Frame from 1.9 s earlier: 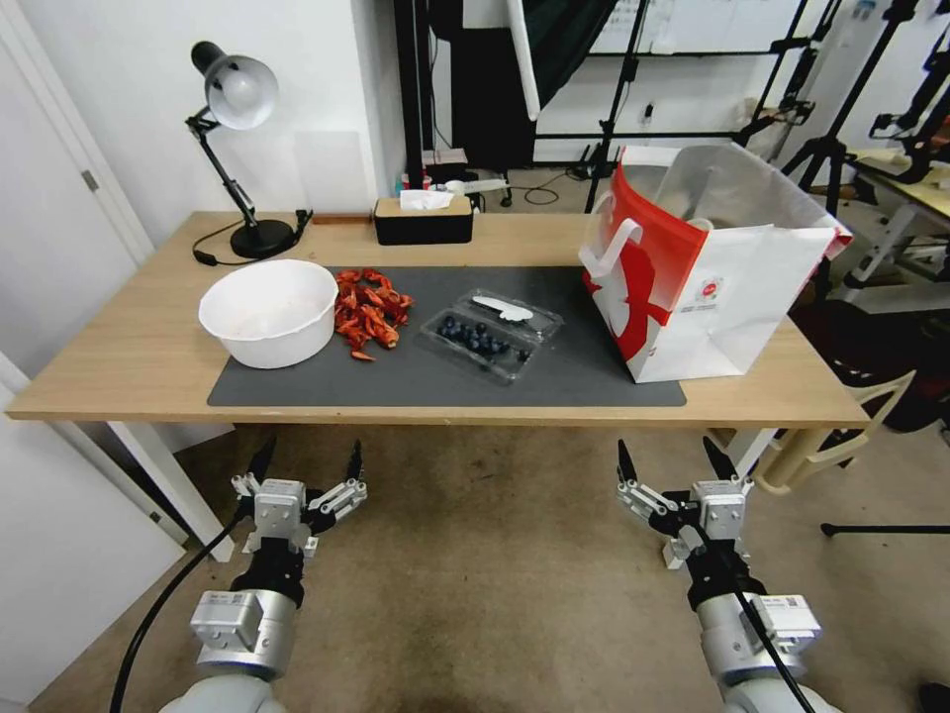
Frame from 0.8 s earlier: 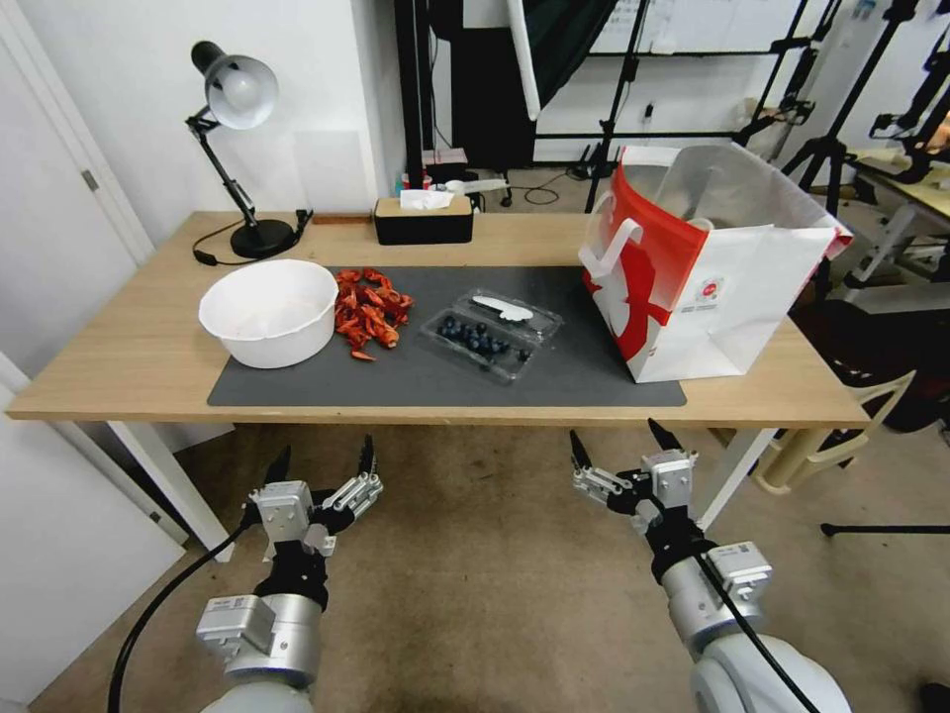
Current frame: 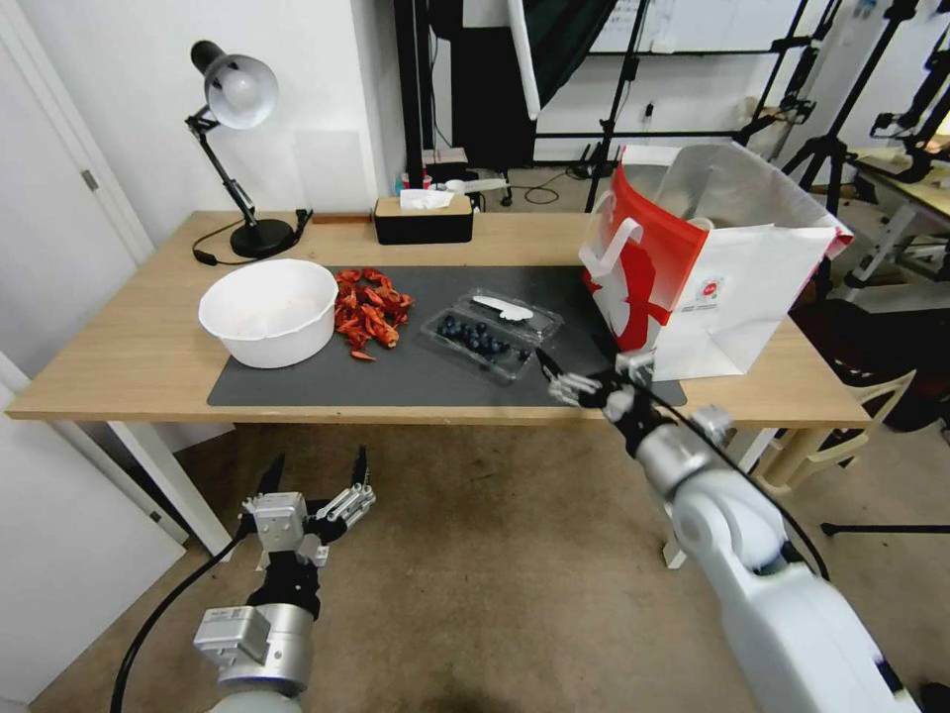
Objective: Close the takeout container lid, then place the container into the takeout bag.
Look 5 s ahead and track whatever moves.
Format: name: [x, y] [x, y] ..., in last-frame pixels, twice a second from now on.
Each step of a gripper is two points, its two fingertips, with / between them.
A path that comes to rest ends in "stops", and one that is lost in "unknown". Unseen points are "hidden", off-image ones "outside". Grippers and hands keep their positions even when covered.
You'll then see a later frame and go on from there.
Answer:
clear plastic blueberry container: [491, 334] [491, 334] [491, 334] [491, 334] [488, 335] [481, 338] [475, 340] stops
robot's left gripper: [285, 456]/[362, 447] [282, 464]/[358, 454] [278, 468]/[354, 457] [275, 469]/[351, 458] [271, 469]/[347, 456] [269, 471]/[345, 458] [269, 474]/[346, 460] [270, 478]/[346, 464] [272, 482]/[348, 468] [267, 475]/[343, 462] [282, 468]/[356, 459]
robot's right gripper: [591, 336]/[537, 349] [567, 345]/[520, 346] [548, 343]/[505, 339] [540, 349]/[497, 342] [533, 347]/[490, 340] [515, 354]/[472, 350] [493, 369]/[449, 366] [471, 374]/[426, 374] [456, 383]/[410, 384] [551, 345]/[491, 363] [650, 408]/[578, 418]

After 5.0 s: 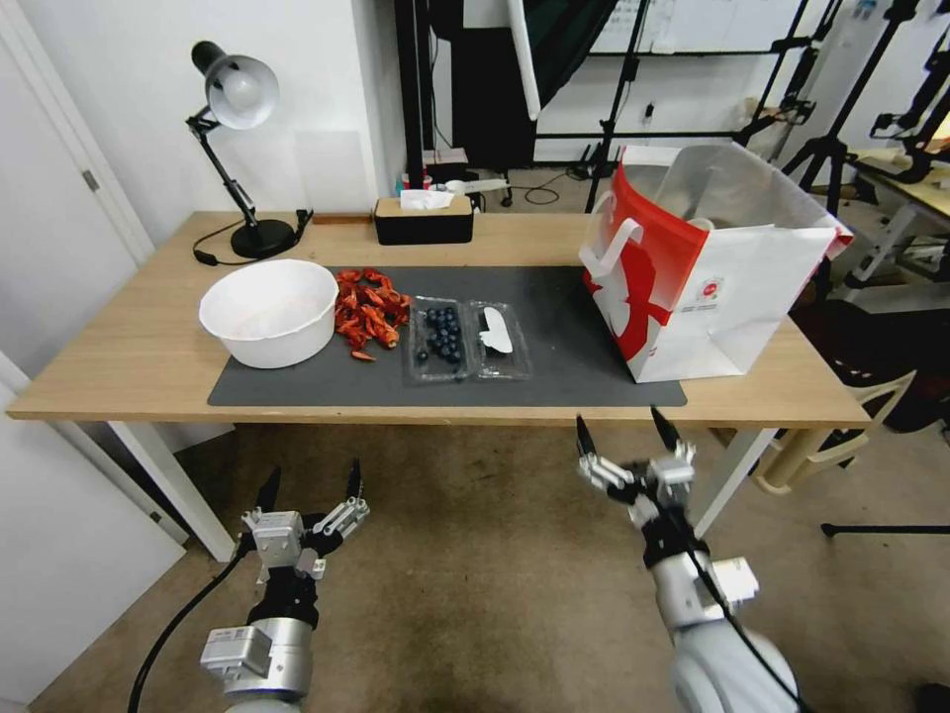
robot's right gripper: [650, 408]/[578, 418] [632, 449]/[562, 458] [563, 423]/[509, 418] [494, 391]/[460, 354] [488, 386]/[460, 340] [487, 387]/[461, 338] [480, 384]/[455, 336] [478, 383]/[454, 335] [478, 379]/[454, 332] [494, 364]/[468, 318] [516, 328]/[478, 292]

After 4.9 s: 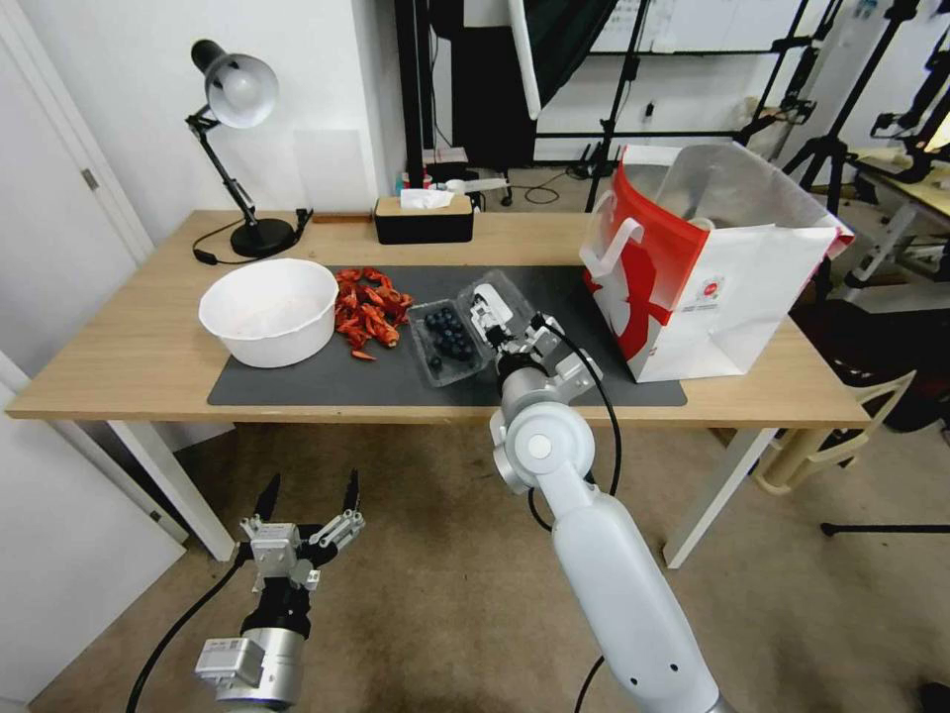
clear plastic blueberry container: [472, 328] [473, 325] [457, 328] [441, 331] [435, 328] stops
robot's left gripper: [281, 475]/[355, 471] [282, 478]/[355, 473] [284, 480]/[358, 475] [285, 483]/[358, 477] [285, 485]/[358, 480] [286, 488]/[359, 482] [291, 483]/[363, 479] [293, 454]/[361, 447] [316, 396]/[363, 367] [350, 376]/[382, 338] [360, 336]/[389, 297]
robot's right gripper: [512, 337]/[478, 296] [522, 313]/[477, 287] [493, 313]/[448, 297] [462, 298]/[419, 286] [433, 319]/[392, 306] [427, 333]/[392, 307] [422, 332]/[406, 320] [424, 336]/[424, 336] [430, 345]/[430, 345] stops

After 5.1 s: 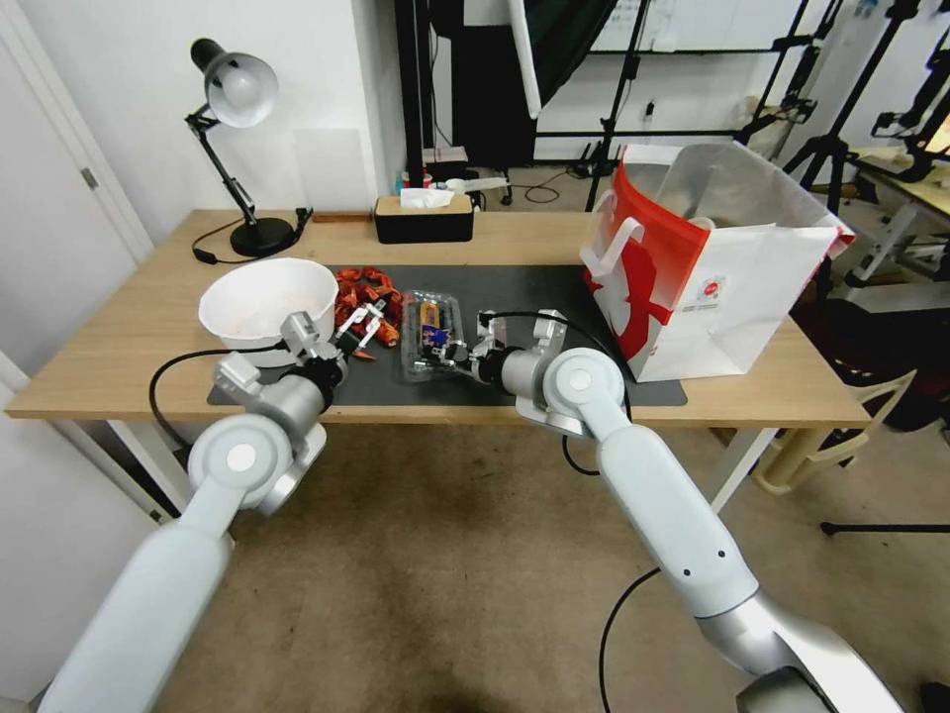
clear plastic blueberry container: [433, 336] [433, 336] [433, 337] [434, 337] [434, 337] [435, 337] [437, 338] [438, 337] [428, 331] [429, 295] [487, 229]
robot's left gripper: [365, 332]/[394, 294] [391, 327]/[421, 293] [390, 336]/[422, 306] [401, 344]/[434, 315] [412, 347]/[446, 319] [419, 342]/[441, 323] [426, 335]/[430, 333] [427, 332]/[428, 332] [426, 331]/[427, 331] [405, 309]/[405, 309] [462, 215]/[462, 215]
robot's right gripper: [428, 351]/[428, 351] [430, 353]/[430, 353] [431, 354]/[431, 354] [432, 356]/[432, 356] [433, 357]/[432, 357] [432, 358]/[432, 358] [433, 359]/[433, 359] [444, 351]/[444, 351] [509, 331]/[484, 331] [569, 372]/[509, 386] [597, 423]/[530, 434]

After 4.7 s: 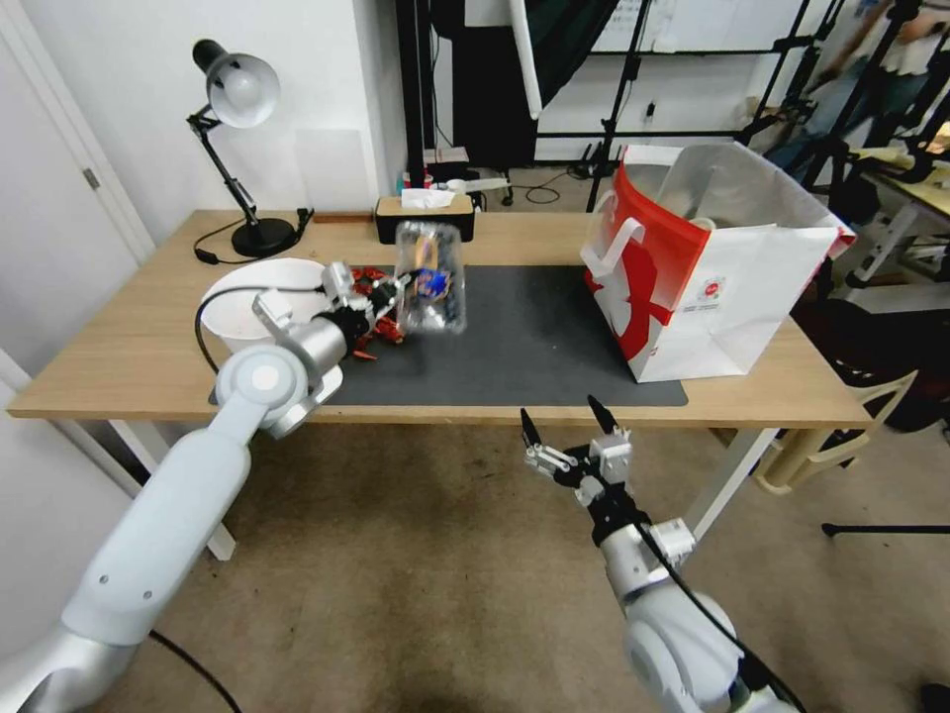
clear plastic blueberry container: [430, 278] [525, 197] [620, 116] [706, 118] [735, 143] [714, 207] [710, 221] stops
robot's left gripper: [416, 277]/[416, 277] [510, 175]/[511, 175] [614, 101]/[614, 101] [680, 83]/[680, 83] [717, 114]/[734, 120] [615, 116]/[670, 130] [468, 208]/[529, 226] [352, 322]/[416, 335] [291, 406]/[362, 410] [277, 451]/[349, 449] [279, 450]/[350, 448]
robot's right gripper: [585, 396]/[520, 410] [595, 437]/[527, 449] [593, 445]/[526, 457] [589, 449]/[522, 461] [588, 446]/[522, 458] [584, 445]/[518, 457] [590, 440]/[523, 451] [599, 436]/[531, 447] [622, 435]/[552, 442] stops

